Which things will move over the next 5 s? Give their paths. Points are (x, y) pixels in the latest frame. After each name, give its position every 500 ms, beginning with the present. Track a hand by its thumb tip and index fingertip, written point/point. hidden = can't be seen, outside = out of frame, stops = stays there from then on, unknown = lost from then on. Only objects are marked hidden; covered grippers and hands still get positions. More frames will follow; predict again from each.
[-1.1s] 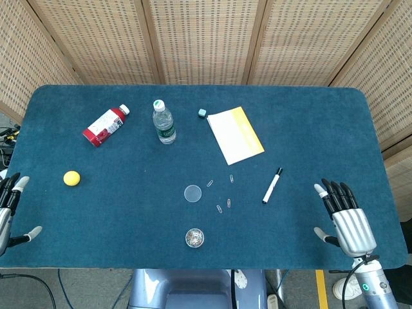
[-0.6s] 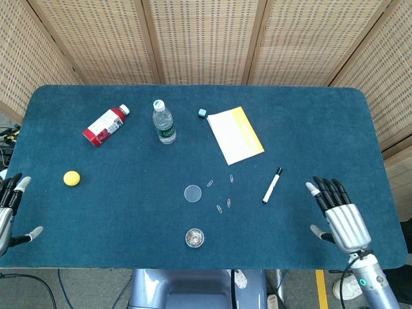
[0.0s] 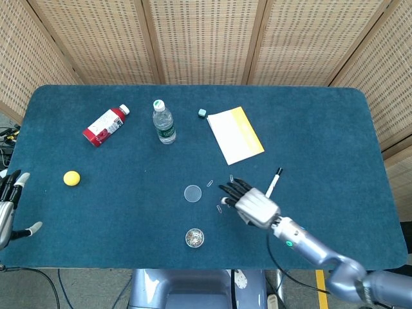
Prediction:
small paper clip: (229, 203) hidden hidden (236, 203) (241, 205) (242, 206) (242, 206) (242, 206) (242, 206) hidden hidden
right robot hand: (245, 221)/(223, 201) (229, 214)/(213, 200) (235, 212)/(222, 200) (246, 211)/(233, 200) (248, 209)/(239, 198) (245, 209)/(237, 197) (244, 209)/(238, 200) (243, 207)/(240, 201) (244, 208)/(241, 203) (243, 208)/(242, 205) (240, 207)/(240, 205)

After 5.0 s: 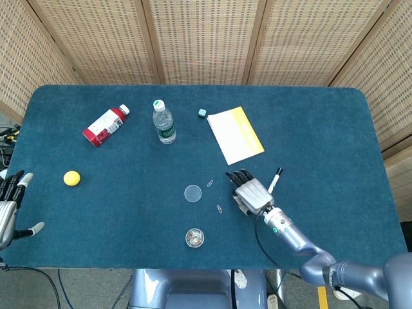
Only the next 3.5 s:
right robot hand: (240, 207)/(240, 205) (212, 235)/(210, 232) (196, 243)/(194, 241) (196, 239)/(194, 237) (196, 241)/(192, 237) (203, 238)/(192, 229) (225, 216)/(204, 193) (290, 205)/(281, 166)

